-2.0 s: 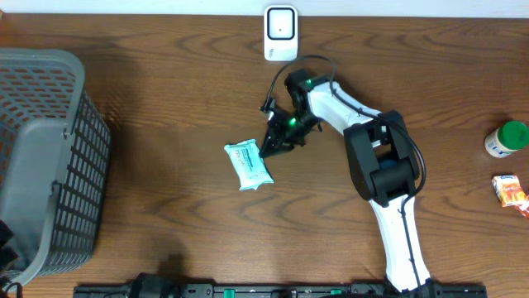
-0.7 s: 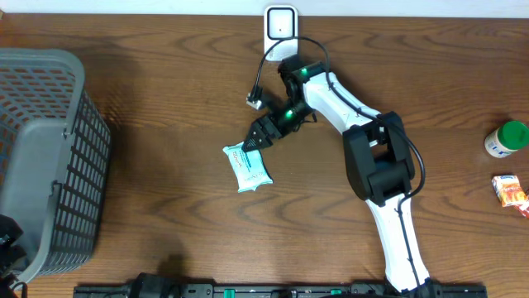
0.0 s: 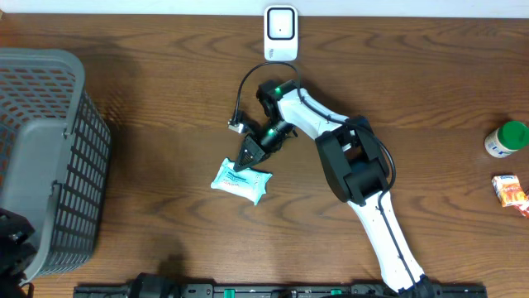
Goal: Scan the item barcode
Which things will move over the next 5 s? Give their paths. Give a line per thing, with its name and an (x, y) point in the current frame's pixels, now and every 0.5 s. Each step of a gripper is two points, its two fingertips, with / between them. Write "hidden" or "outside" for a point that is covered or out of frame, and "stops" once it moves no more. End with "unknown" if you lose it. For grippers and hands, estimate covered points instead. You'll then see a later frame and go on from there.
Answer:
light teal wipes packet: (241, 181) (248, 186) (250, 188) (250, 188) (250, 188) (254, 184) (235, 162) (250, 148) (263, 151) (264, 151) (256, 156)
robot's right gripper: (237, 170)/(237, 170) (279, 146)/(279, 146) (274, 159)/(308, 142) (231, 210)/(258, 180) (224, 199)/(248, 172) (241, 180)/(241, 180) (217, 164)/(217, 164) (251, 132)/(251, 132) (267, 136)/(274, 133) (274, 135)/(296, 130) (250, 148)/(259, 143)

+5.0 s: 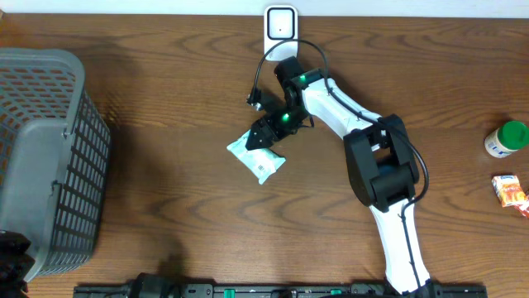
light teal wipes packet: (256, 156) (259, 163) (262, 169) (262, 173) (259, 180) (255, 194) (261, 143) (265, 110) (269, 79) stops
robot's right gripper: (250, 148)/(259, 143) (261, 152)/(261, 152) (266, 122)/(280, 120) (247, 166)/(271, 156) (249, 174)/(259, 169) (258, 182)/(258, 182) (269, 123)/(269, 123) (273, 82)/(273, 82) (290, 19)/(294, 17) (262, 64)/(285, 50) (242, 85)/(260, 68)

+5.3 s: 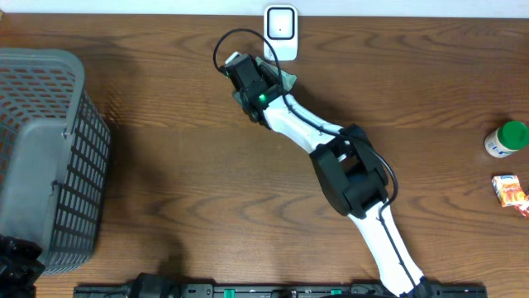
light teal wipes packet: (269, 79) (270, 89) (271, 100) (255, 112) (247, 54) (253, 24) (267, 22) (280, 20) (287, 11) (290, 2) hidden
robot's right gripper: (248, 88)/(265, 70) (250, 82)/(268, 67) (262, 82)/(262, 82) (241, 110)/(241, 110) (244, 51)/(244, 51) (243, 12)/(243, 12) (284, 13)/(284, 13) (294, 15)/(294, 15) outside outside outside

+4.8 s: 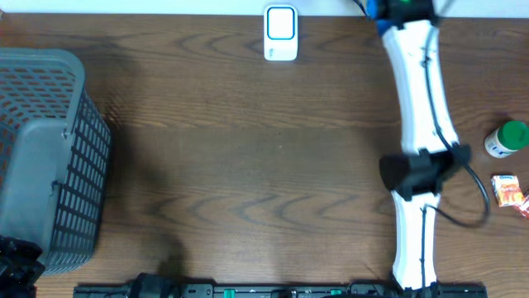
light teal wipes packet: hidden (502, 48) (486, 118) (473, 133) stops
robot's right gripper: outside (478, 17)/(478, 17) (506, 98)/(506, 98) (494, 105)/outside outside outside outside outside outside (509, 193)/outside (435, 166)/(484, 176)

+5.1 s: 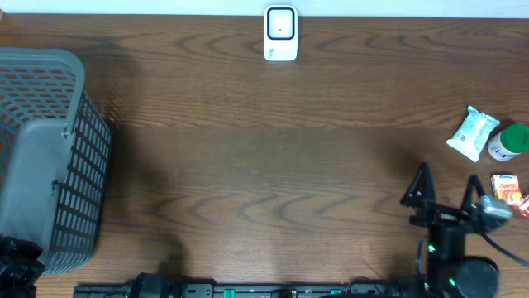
robot's left gripper: outside outside outside outside outside (68, 204)/(97, 172) (121, 167)/(157, 155) (132, 174)/(171, 164) (142, 172)/(181, 166) (151, 171)/(190, 168) (151, 171)/(190, 168)
robot's right gripper: (426, 162)/(472, 174) (399, 164)/(440, 174) (405, 162)/(446, 174) stops

